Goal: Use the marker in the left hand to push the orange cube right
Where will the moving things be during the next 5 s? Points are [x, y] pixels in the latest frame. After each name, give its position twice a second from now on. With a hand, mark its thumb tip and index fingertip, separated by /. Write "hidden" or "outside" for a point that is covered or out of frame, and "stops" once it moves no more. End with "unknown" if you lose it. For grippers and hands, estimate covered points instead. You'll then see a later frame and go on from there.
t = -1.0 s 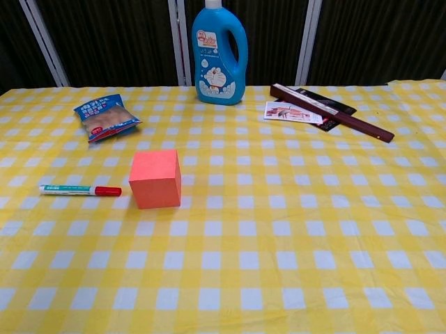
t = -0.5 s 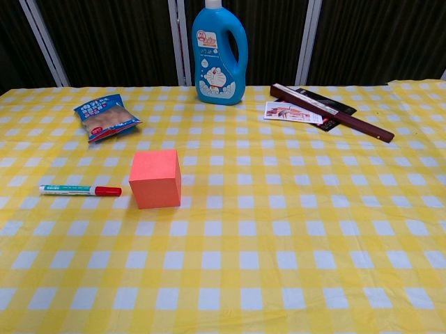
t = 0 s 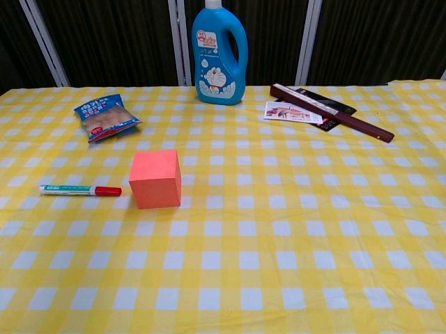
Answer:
marker with red cap: [80, 191] [80, 191] [80, 191] [83, 191] [94, 188] [115, 187] [138, 189] [144, 188] [166, 188] [197, 189] [189, 186]
orange cube: [156, 179] [156, 179] [156, 179] [156, 179] [159, 179] [176, 179] [202, 180] [211, 180] [229, 178] [254, 175] [260, 175]
left robot hand: outside [36, 190]/[46, 170] [67, 196]/[74, 182] [76, 197]/[80, 186] [87, 195]/[90, 184] [108, 194]/[111, 183] [132, 196]/[134, 185] [137, 195]/[140, 184] [158, 195]/[160, 184] [188, 197]/[191, 185] [180, 194]/[184, 182]

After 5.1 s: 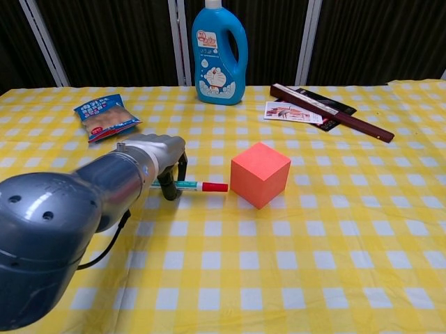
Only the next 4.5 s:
marker with red cap: [185, 186] [191, 184] [208, 173] [230, 170] [235, 170] [207, 159] [136, 147] [73, 158] [66, 173] [73, 182]
orange cube: [260, 175] [260, 175] [276, 170] [297, 169] [308, 169] stops
left robot hand: [177, 193]/[180, 182] [183, 191]/[186, 180] [201, 182]/[203, 170] [224, 179]/[226, 167] [229, 180]/[231, 167] [201, 167]/[203, 155] [129, 154]/[132, 142] [66, 165]/[70, 154] [61, 179]/[67, 162] [47, 177]/[61, 126]

